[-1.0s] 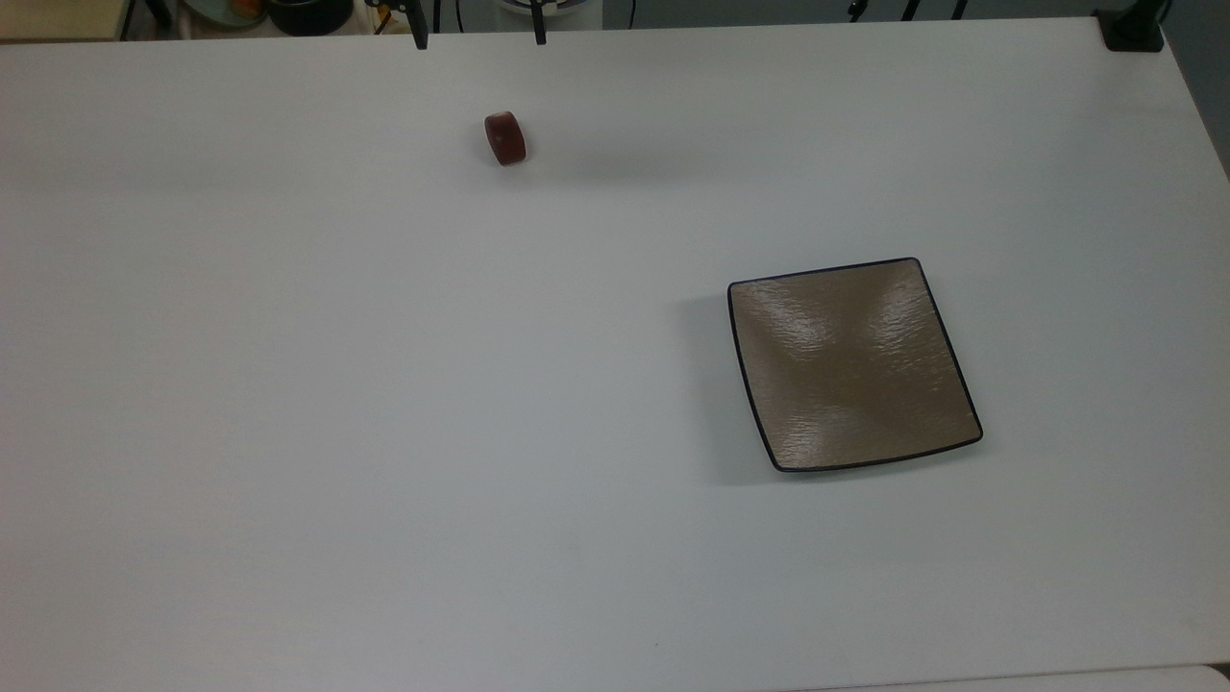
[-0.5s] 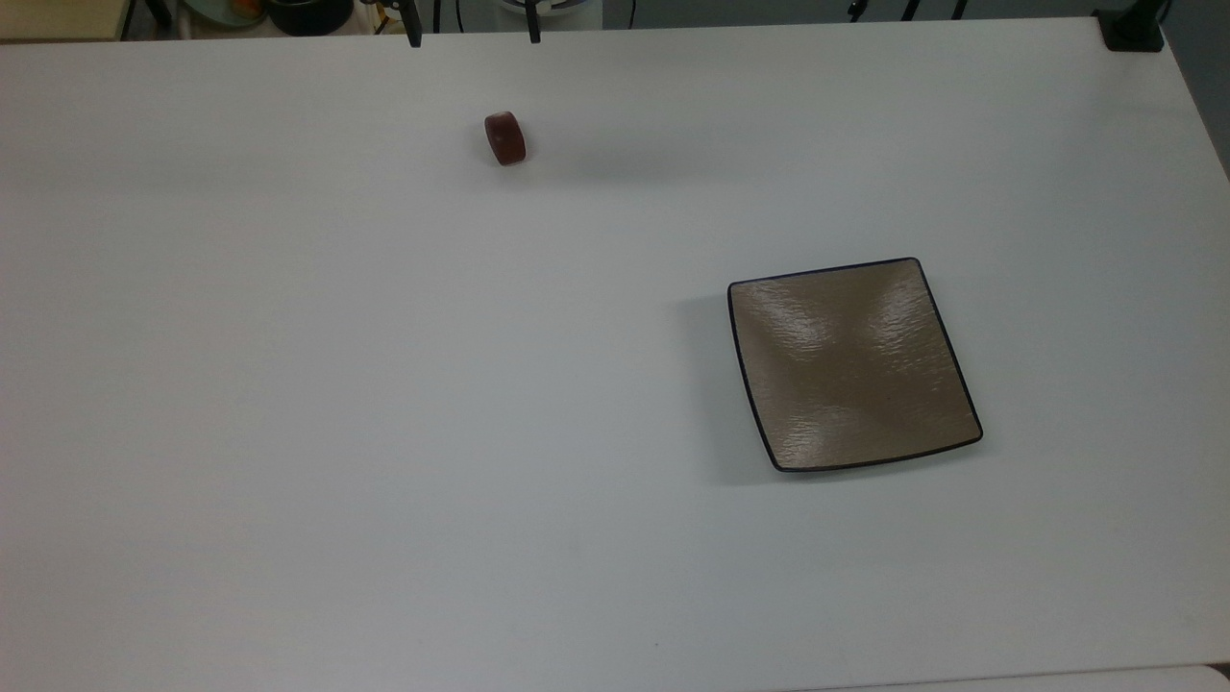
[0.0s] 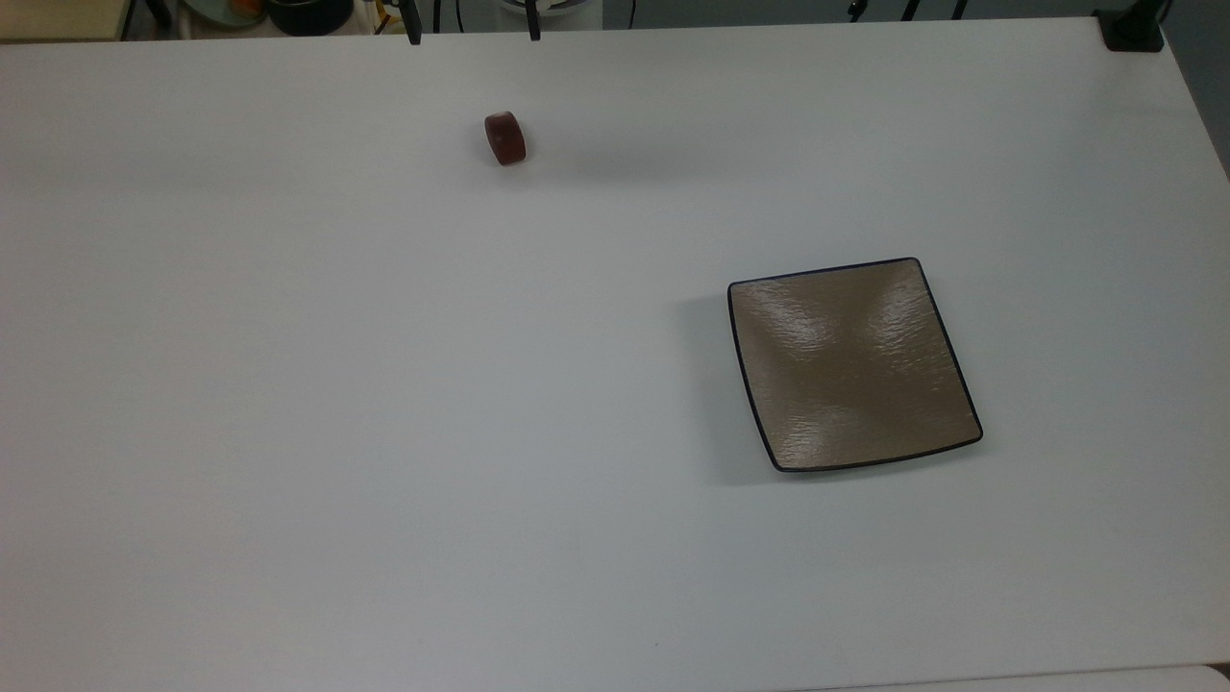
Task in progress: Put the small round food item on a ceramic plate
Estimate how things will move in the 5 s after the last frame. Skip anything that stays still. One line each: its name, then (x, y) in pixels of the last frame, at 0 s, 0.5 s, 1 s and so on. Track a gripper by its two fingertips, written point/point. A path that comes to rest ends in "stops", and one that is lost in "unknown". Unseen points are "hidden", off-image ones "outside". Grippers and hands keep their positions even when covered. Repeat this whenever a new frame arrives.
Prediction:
robot gripper: (415, 42)/(534, 38) (435, 44)/(555, 38) (448, 68)/(557, 64) (450, 84)/(549, 71) (456, 104)/(546, 91) (463, 131)/(547, 118) (461, 137)/(542, 125) (470, 138)/(533, 127) (490, 140)/(513, 135) (490, 140)/(510, 135) (474, 128)/(494, 122)

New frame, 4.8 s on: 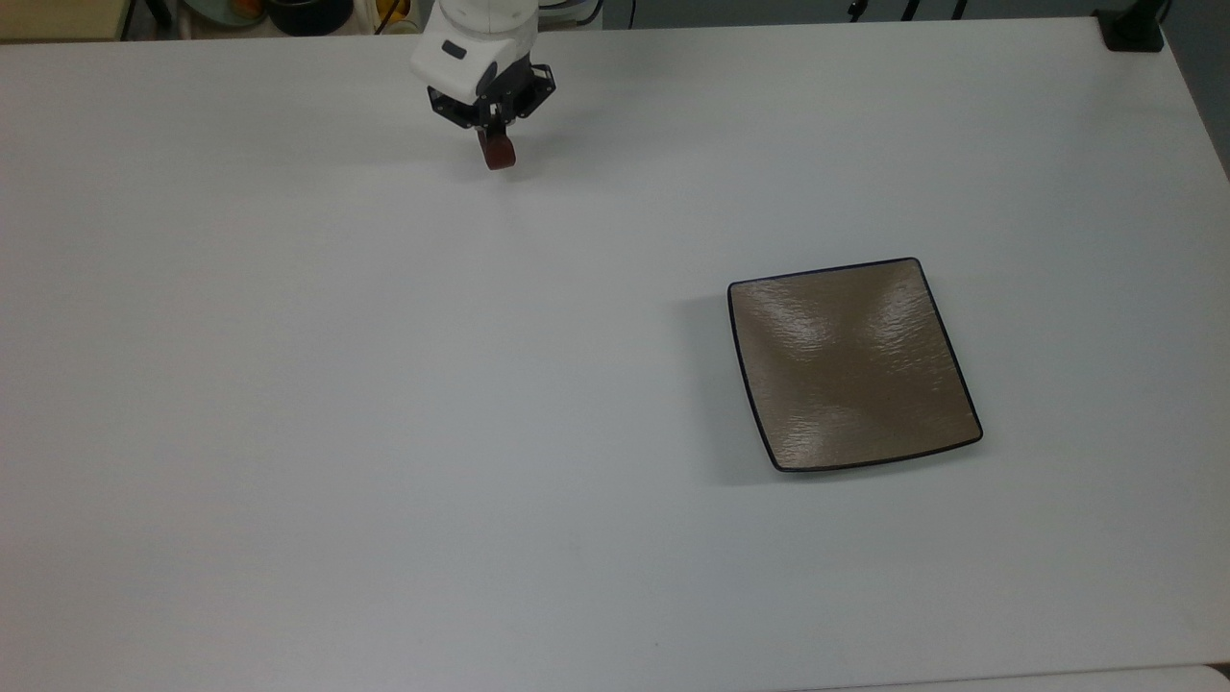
small round reddish-brown food item: (496, 142) (473, 111) (480, 51) (604, 127) (728, 213) (810, 300) (853, 348) (859, 368) (869, 373) stops
robot gripper: (484, 140)/(504, 135) (462, 105)/(483, 99) (466, 37)/(489, 31) (590, 116)/(613, 110) (716, 203)/(739, 198) (799, 296)/(820, 288) (842, 347)/(863, 339) (844, 368)/(868, 360) (808, 371)/(901, 356) (788, 306)/(892, 292) (701, 181)/(818, 175)

